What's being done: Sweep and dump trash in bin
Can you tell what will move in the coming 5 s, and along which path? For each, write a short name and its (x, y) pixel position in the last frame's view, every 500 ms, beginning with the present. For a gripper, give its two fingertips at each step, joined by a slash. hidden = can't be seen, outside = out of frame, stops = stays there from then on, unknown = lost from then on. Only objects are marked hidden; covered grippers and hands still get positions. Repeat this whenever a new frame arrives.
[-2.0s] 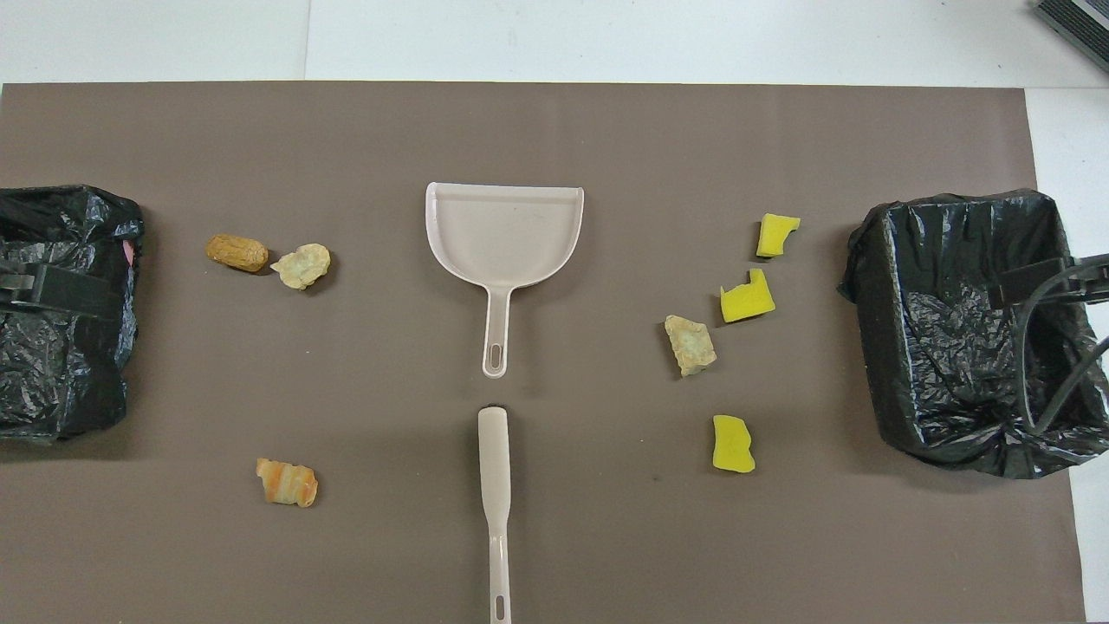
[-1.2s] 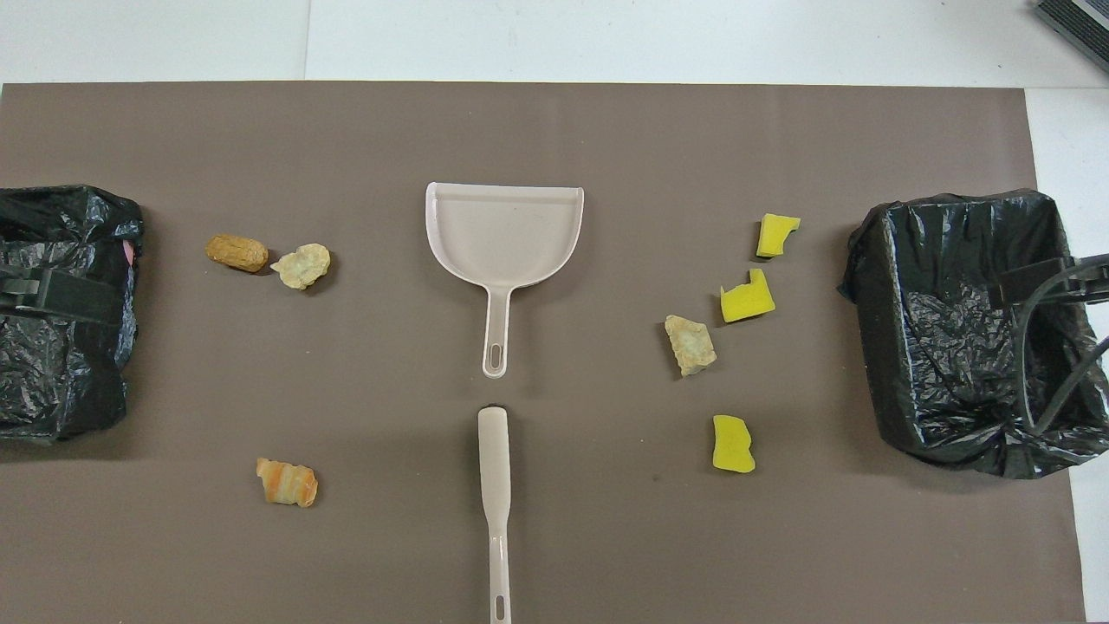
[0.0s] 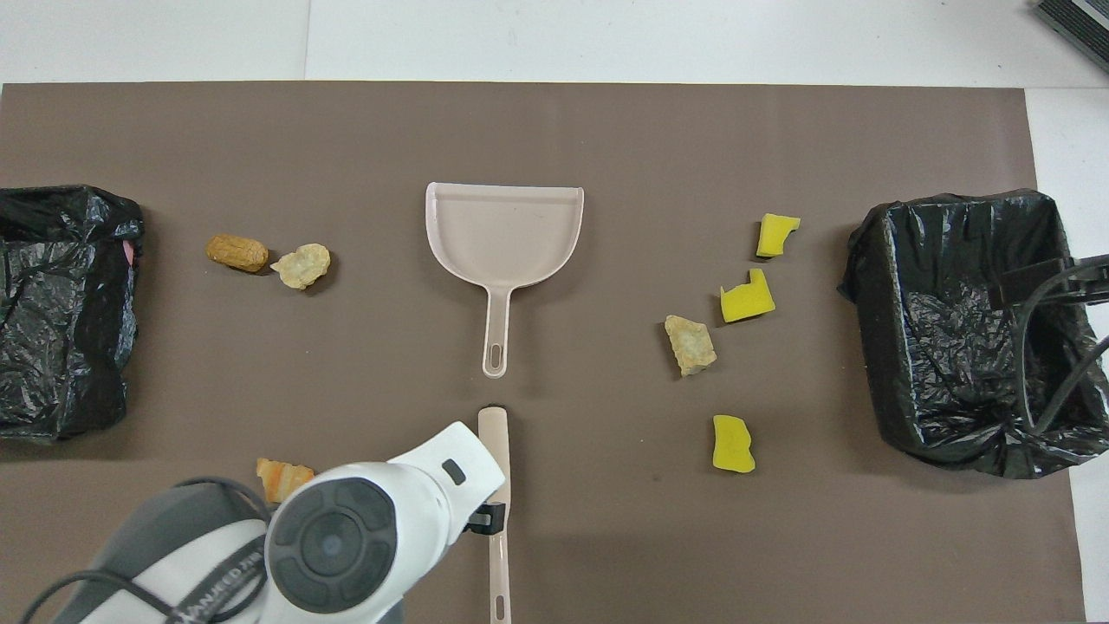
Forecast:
beige hand brush: (496, 511) (496, 511) (496, 511) (463, 518) (334, 532) (283, 565) (284, 525) (267, 407) (226, 324) (185, 267) (194, 235)
orange striped pastry piece: (288, 482) (288, 482) (288, 482) (288, 482) (288, 482) hidden hidden hidden hidden (277, 359) (277, 359)
robot's left gripper: (481, 510)/(405, 503) (537, 571)/(469, 566) (521, 567)/(487, 566) (483, 569)/(463, 570) (363, 582)/(342, 592) (327, 605)/(309, 622) (348, 542)/(334, 559) (329, 413)/(318, 430) (286, 364)/(269, 377) (200, 323)/(178, 327) (158, 287)/(142, 275)
robot's right gripper: (1087, 292)/(997, 297) (996, 286)/(912, 299) (987, 289)/(904, 302) (986, 290)/(903, 303) (852, 295)/(772, 300) (678, 304)/(606, 300) (567, 318)/(500, 311) (537, 326)/(483, 320) (528, 330)/(484, 326) (518, 336)/(492, 335) (548, 323)/(526, 327)

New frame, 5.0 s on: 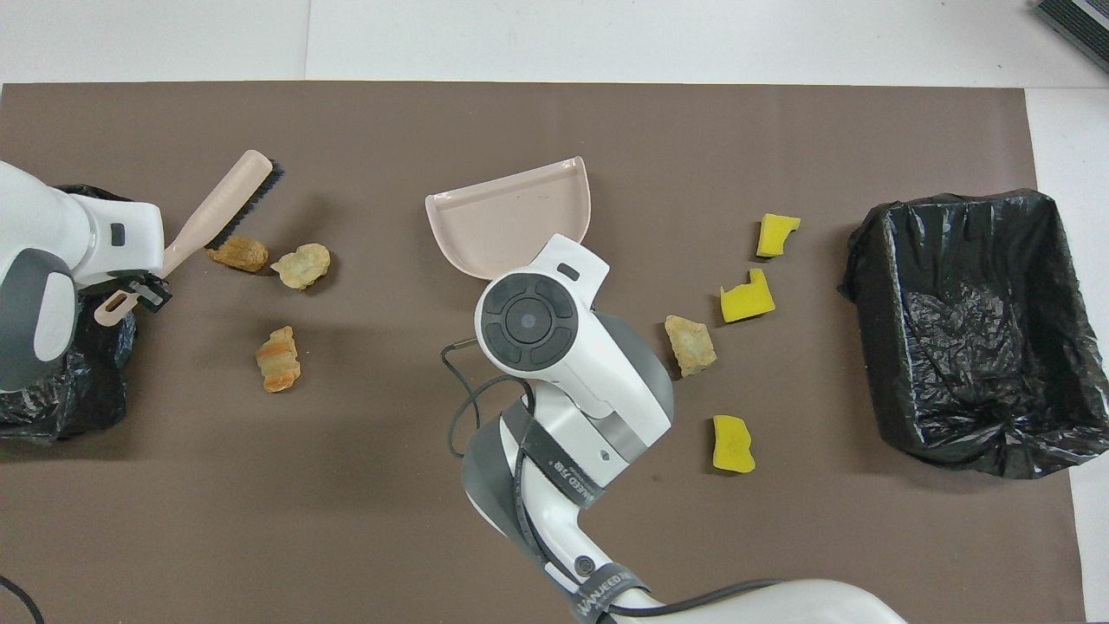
beige dustpan: (516, 239) (546, 241) (553, 299) (568, 326) (529, 329) (506, 343) (514, 348) (508, 346) (496, 342) stops
beige hand brush: (194, 234) (199, 217) (195, 249) (201, 308) (232, 334) (217, 333) (240, 402) (308, 435) (406, 435) (416, 410) (344, 347)
brown oblong nugget: (237, 251) (237, 251) (244, 273) (260, 325) (296, 350) (300, 347) (300, 347) (344, 331) (398, 320) hidden (379, 359)
small pale pastry piece: (302, 265) (302, 265) (307, 273) (319, 293) (365, 286) (366, 286) (366, 286) (371, 282) stops
orange striped pastry piece: (277, 359) (277, 359) (277, 359) (277, 359) (296, 386) (296, 387) (296, 387) (345, 373) (452, 354) (494, 353) (493, 354)
robot's left gripper: (158, 285)/(141, 272) (152, 252)/(141, 235) (138, 273)/(131, 256) (143, 333)/(139, 316) (189, 374)/(179, 360) (212, 380)/(191, 378) (242, 463)/(220, 470) (326, 476)/(306, 482) (422, 490)/(403, 490) (441, 467)/(421, 466) (330, 407)/(311, 401)
robot's right gripper: (550, 322)/(528, 327) (619, 314)/(599, 328) (660, 330)/(652, 352) (666, 321)/(663, 344) (628, 326)/(626, 349) (601, 337)/(599, 359) (605, 335)/(605, 357) (601, 329)/(601, 352) (588, 331)/(586, 353) stops

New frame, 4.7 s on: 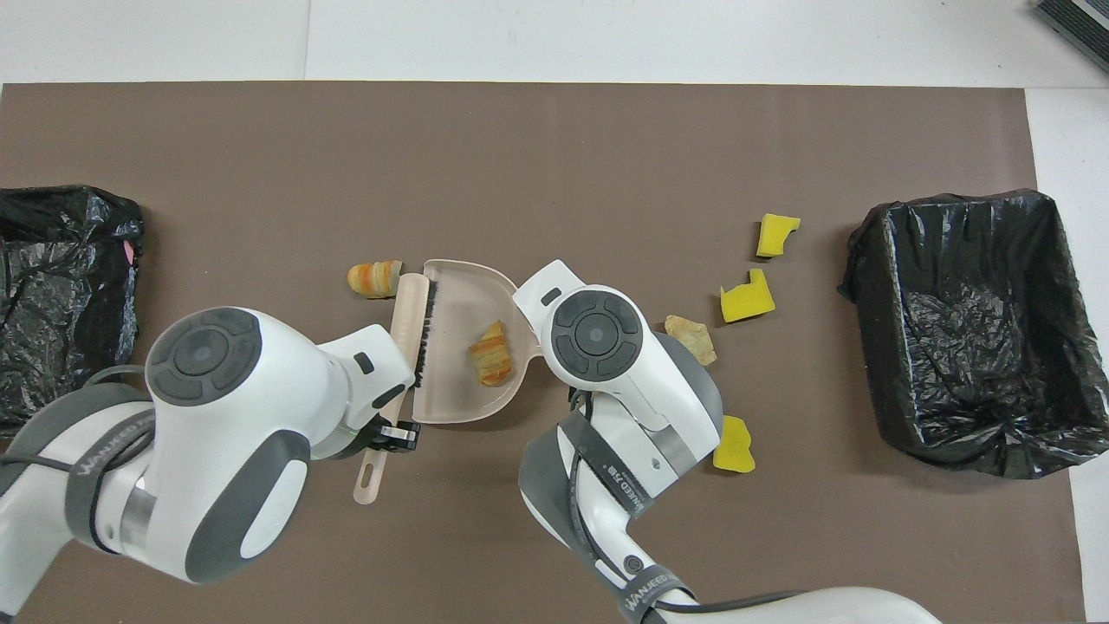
beige dustpan: (490, 341) (490, 341) (492, 340) (494, 340) (496, 340) (511, 328) (542, 311) (613, 299) (747, 289) (906, 297) (1027, 315)
beige hand brush: (395, 383) (300, 317) (320, 340) (378, 385) (410, 405) (385, 424) (404, 490) (471, 564) (487, 595) stops
brown oblong nugget: hidden (379, 359) (382, 359) (440, 371) (484, 380) (498, 368) (527, 352) (598, 343) (732, 336) (887, 346) (977, 364)
small pale pastry piece: (376, 277) (376, 277) (395, 282) (444, 297) (474, 305) (485, 291) (513, 272) (582, 257) (707, 248) (850, 258) (943, 277)
orange striped pastry piece: (492, 354) (494, 354) (495, 352) (502, 350) (508, 348) (522, 337) (552, 321) (624, 311) (757, 301) (910, 307) (1009, 322)
robot's left gripper: (397, 442)/(377, 439) (287, 373)/(269, 366) (270, 380)/(254, 372) (358, 441)/(342, 432) (415, 456)/(397, 449) (363, 472)/(342, 469) (407, 542)/(386, 543) outside outside outside outside
robot's right gripper: (584, 335)/(582, 356) (586, 335)/(584, 357) (586, 334)/(585, 356) (591, 334)/(589, 356) (591, 334)/(589, 355) (598, 326)/(596, 347) (641, 302)/(638, 324) (709, 295)/(706, 319) (871, 269)/(871, 294) (1037, 275)/(1040, 301) outside

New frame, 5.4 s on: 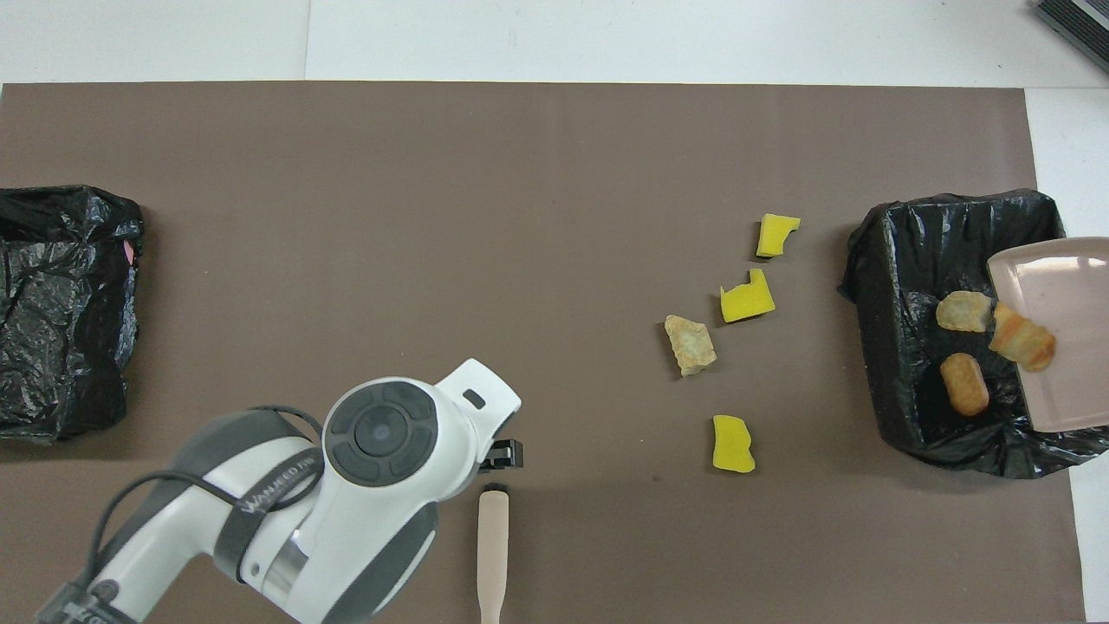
beige dustpan: (1099, 333) (1102, 336) (1102, 323) (1058, 307) (936, 278) (804, 245) (681, 227) (595, 236) (523, 256) (501, 262) (501, 262)
brown oblong nugget: (963, 383) (937, 414) (937, 414) (937, 414) (937, 414) hidden (937, 414) stops
orange striped pastry piece: (1022, 338) (983, 371) (982, 371) hidden hidden hidden (984, 373) stops
robot's left gripper: (500, 462)/(427, 468) (338, 328)/(252, 330) (146, 330)/(47, 326) (116, 349)/(13, 343) (92, 327)/outside (84, 322)/outside (84, 322)/outside (85, 327)/outside (85, 327)/outside (87, 321)/outside (132, 305)/(29, 292)
robot's right gripper: outside outside outside outside (1107, 267)/(1104, 296) (931, 288)/(917, 311) (751, 299)/(729, 310) (589, 331)/(566, 333) (512, 341)/(491, 341) (531, 345)/(463, 342) (551, 450)/(481, 442)

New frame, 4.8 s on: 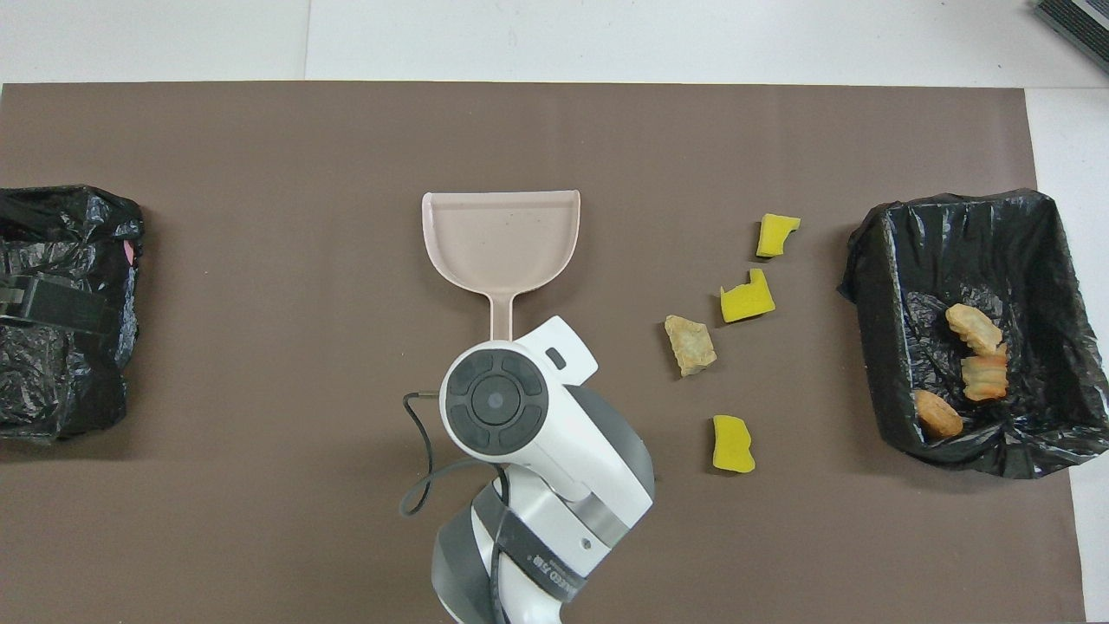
beige dustpan: (501, 262) (501, 262) (501, 262) (501, 262) (501, 262) (492, 258) (470, 258) (445, 318) (449, 348) (458, 364) (463, 374)
beige hand brush: hidden hidden (492, 589) (492, 589) (492, 589) (513, 597) (549, 601) (648, 530) (734, 434) (790, 345) (797, 305)
yellow and green sponge piece: (747, 298) (747, 298) (747, 298) (747, 298) (747, 298) (747, 298) (747, 298) (747, 298) (747, 298) (752, 285) (749, 259)
robot's left gripper: (99, 320)/outside (263, 301)/(169, 287) (463, 343)/(388, 338) (536, 334)/(470, 335) (531, 325)/(475, 327) (508, 321)/(487, 319) (446, 331)/(425, 321) (373, 370)/(359, 351) (365, 380)/(359, 358) (373, 394)/(369, 372) (373, 399)/(370, 377)
robot's right gripper: (547, 398)/(477, 392) (551, 520)/(481, 513) (528, 612)/(458, 605) outside outside outside outside (646, 576)/(627, 571) (747, 466)/(727, 465) (818, 365)/(800, 369) (833, 310)/(815, 316)

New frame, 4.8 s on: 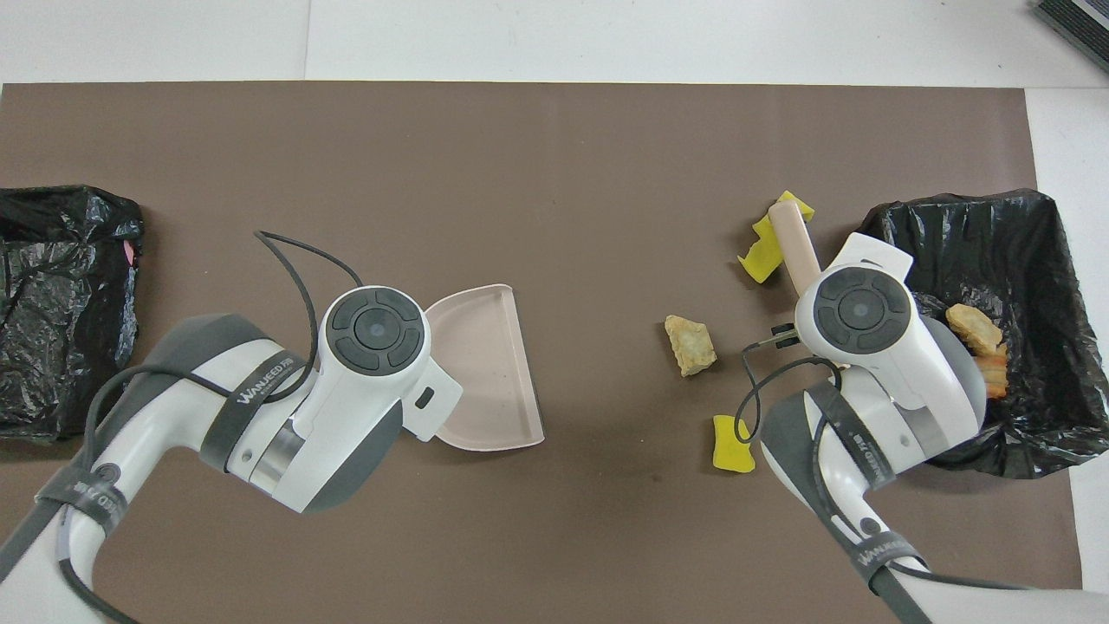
beige hand brush: (818, 298) (767, 315) (707, 314) (748, 311) (708, 318) (620, 358) (546, 387) (538, 371) (643, 396) (727, 459) (769, 513)
pale angular pastry piece: (690, 345) (690, 345) (675, 351) (672, 352) (668, 355) hidden hidden (560, 423) stops
small yellow sponge piece: (790, 211) (752, 216) (666, 231) (662, 228) (640, 229) (565, 264) (503, 289) (507, 274) (567, 310) stops
yellow and green sponge piece: (764, 255) (726, 265) (660, 277) (666, 267) (645, 270) (553, 298) (478, 321) (487, 319) (516, 336) stops
robot's right gripper: (834, 318)/(815, 323) (792, 329)/(775, 334) (709, 347)/(692, 353) (776, 326)/(758, 329) (726, 335)/(710, 340) (639, 376)/(625, 385) (550, 417)/(534, 423) (552, 399)/(534, 401) (663, 426)/(643, 428) (745, 484)/(725, 479) (788, 567)/(769, 560)

